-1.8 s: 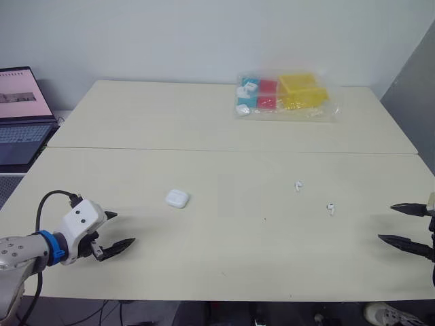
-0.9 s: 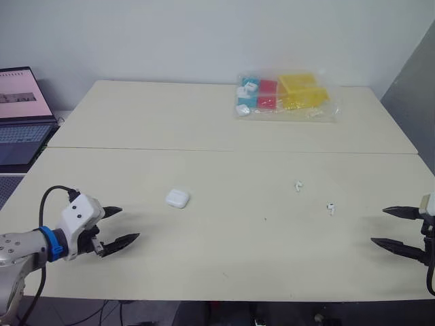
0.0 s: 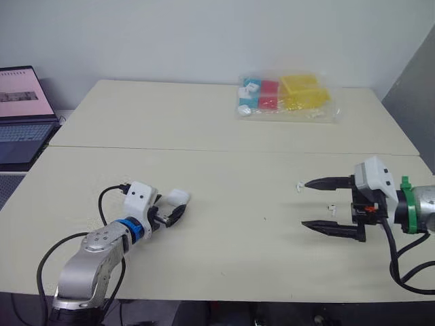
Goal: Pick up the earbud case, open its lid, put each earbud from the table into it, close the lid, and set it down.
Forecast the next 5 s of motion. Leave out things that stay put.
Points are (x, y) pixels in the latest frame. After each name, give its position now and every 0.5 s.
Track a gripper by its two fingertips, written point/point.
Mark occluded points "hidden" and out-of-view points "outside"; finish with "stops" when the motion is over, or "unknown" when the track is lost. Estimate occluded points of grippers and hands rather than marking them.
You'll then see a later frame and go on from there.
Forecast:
white earbud case: (177, 198) (180, 196) (179, 196) (203, 198) (244, 202) (261, 206) (265, 205) (266, 206) (281, 199) (290, 199) (288, 202)
left gripper: (163, 195)/(186, 204) (169, 192)/(192, 202) (172, 190)/(190, 200) (199, 189)/(212, 205) (243, 189)/(250, 214) (263, 192)/(264, 221) (267, 191)/(268, 221) (268, 191)/(270, 221) (253, 189)/(257, 221) (259, 185)/(267, 217) (271, 185)/(280, 217)
right gripper: (304, 185)/(301, 223) (296, 188)/(294, 225) (292, 188)/(291, 226) (290, 191)/(286, 225) (291, 196)/(280, 221) (272, 204)/(265, 217) (266, 207)/(259, 213) (266, 208)/(260, 213) (282, 199)/(276, 208) (292, 194)/(289, 207) (290, 194)/(288, 209)

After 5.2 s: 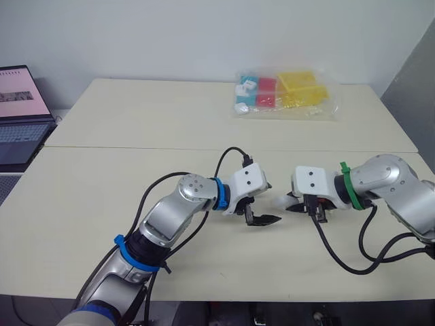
white earbud case: (285, 202) (283, 202) (283, 203) (282, 199) (268, 191) (268, 193) (267, 196) (268, 201) (269, 203) (259, 191) (257, 192)
left gripper: (272, 187)/(282, 218) (275, 192)/(282, 210) (277, 196)/(282, 208) (276, 194)/(281, 206) (265, 189)/(268, 198) (265, 191)/(268, 200) (264, 193)/(267, 203) (265, 199)/(267, 209) (265, 203)/(268, 214) (256, 193)/(259, 203) (254, 193)/(258, 203)
right gripper: (287, 195)/(285, 209) (285, 194)/(283, 209) (285, 194)/(284, 212) (290, 187)/(292, 214) (305, 167)/(304, 199) (276, 168)/(274, 201) (274, 169)/(272, 201) (274, 170)/(273, 203) (289, 164)/(284, 195) (330, 166)/(315, 189) (332, 193)/(313, 201)

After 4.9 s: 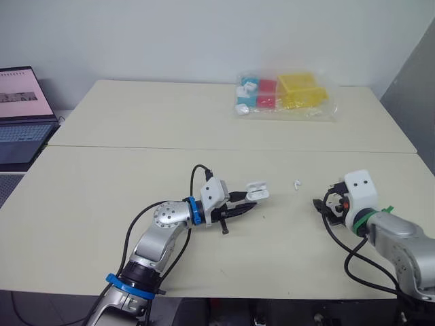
white earbud case: (257, 192) (258, 192) (256, 192) (254, 194) (249, 200) (245, 202) stops
white earbud: hidden (330, 209) (330, 209) hidden (328, 208) (333, 225) (336, 229) (336, 229) (336, 229) (336, 229) (333, 225)
left gripper: (254, 194)/(258, 203) (255, 193)/(258, 202) (253, 194)/(256, 203) (251, 196)/(254, 205) (246, 201)/(249, 211) (242, 204)/(245, 213) stops
right gripper: (330, 190)/(313, 200) (336, 202)/(317, 206) (336, 203)/(316, 204) (330, 202)/(321, 203) (324, 203)/(321, 211) (324, 222)/(326, 230) (323, 217)/(329, 237) (330, 213)/(336, 236) (326, 216)/(327, 238) (327, 215)/(329, 236) (327, 223)/(328, 230)

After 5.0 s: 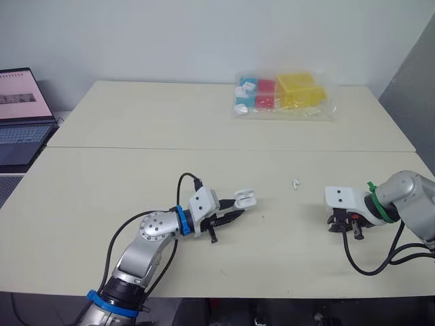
white earbud case: (245, 200) (250, 168) (253, 166) (255, 165) (255, 165) (253, 166) (249, 168) (250, 171) (249, 174) (248, 176) (247, 181)
white earbud: (333, 225) (280, 168) (269, 161) (261, 156) (261, 160) (259, 164) (255, 168) (256, 171) (256, 174) (255, 176) (253, 182)
white earbud: (298, 185) (298, 185) hidden hidden hidden hidden (298, 185) (298, 185) (298, 185) (301, 188) (317, 215)
left gripper: (242, 201)/(245, 210) (249, 170)/(254, 179) (251, 169)/(257, 177) (254, 168)/(259, 177) (253, 168)/(258, 176) (251, 169)/(256, 177) (246, 171)/(252, 179) (247, 174)/(252, 182) (247, 176)/(252, 184) (246, 178)/(251, 187) (244, 183)/(249, 192)
right gripper: (327, 223)/(328, 230) (277, 162)/(275, 172) (268, 155)/(263, 163) (261, 150)/(255, 157) (263, 153)/(255, 162) (274, 153)/(261, 171) (304, 152)/(286, 169) (303, 170)/(286, 177) (300, 181)/(289, 183) (298, 184)/(293, 188) (312, 212)/(312, 220)

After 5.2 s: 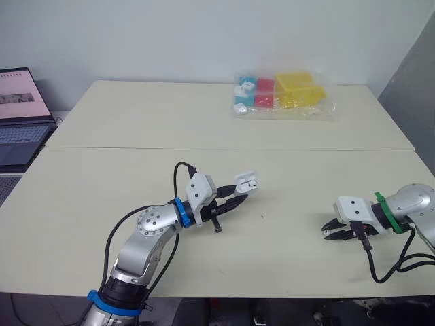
white earbud case: (246, 183) (247, 185) (248, 187) (249, 189) (249, 190) (251, 190) (251, 190) (251, 190) (253, 186) (257, 176) (258, 168)
white earbud: (252, 184) (253, 186) (254, 188) (256, 190) (256, 190) (257, 190) (258, 190) (257, 190) (259, 185) (263, 175) (265, 169)
white earbud: (328, 232) (328, 232) (328, 231) (328, 231) (328, 231) (328, 231) (328, 230) (326, 229) (311, 212) (278, 173) (258, 151)
left gripper: (243, 185)/(248, 195) (245, 187)/(249, 197) (246, 189)/(250, 198) (247, 191)/(251, 200) (247, 192)/(252, 200) (249, 192)/(254, 201) (249, 192)/(254, 200) (249, 192)/(254, 200) (250, 187)/(255, 196) (254, 177)/(260, 186) (256, 170)/(261, 179)
right gripper: (321, 230)/(324, 238) (321, 225)/(322, 237) (321, 221)/(321, 236) (321, 216)/(320, 235) (330, 220)/(330, 240) (328, 220)/(328, 239) (326, 218)/(325, 237) (323, 220)/(323, 234) (307, 207)/(307, 217) (274, 167)/(272, 177) (258, 145)/(251, 154)

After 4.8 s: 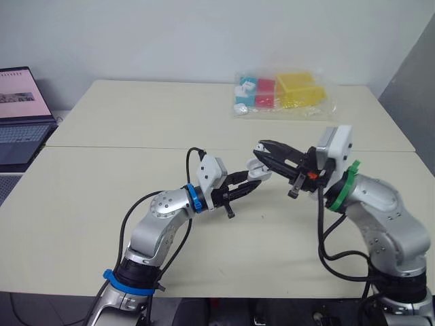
white earbud case: (259, 170) (257, 166) (257, 166) (256, 166) (256, 165) (263, 172) (267, 181) (265, 184) (261, 195) (256, 203) (247, 201)
white earbud: (260, 148) (255, 157) (253, 163) (252, 166) (252, 167) (258, 175) hidden hidden hidden hidden hidden
left gripper: (256, 171)/(262, 180) (255, 168)/(260, 177) (255, 168)/(260, 177) (254, 168)/(259, 177) (254, 168)/(259, 177) (259, 174)/(264, 184) (263, 180)/(267, 190) (262, 182)/(266, 192) (259, 195)/(263, 201) (256, 203)/(259, 208) (249, 202)/(253, 206)
right gripper: (259, 141)/(253, 151) (256, 150)/(249, 158) (253, 156)/(247, 165) (254, 157)/(242, 174) (267, 154)/(254, 174) (268, 139)/(265, 145) (265, 160)/(264, 162) (264, 173)/(264, 175) (277, 191)/(277, 194) (287, 201)/(287, 203) (287, 200)/(287, 202)

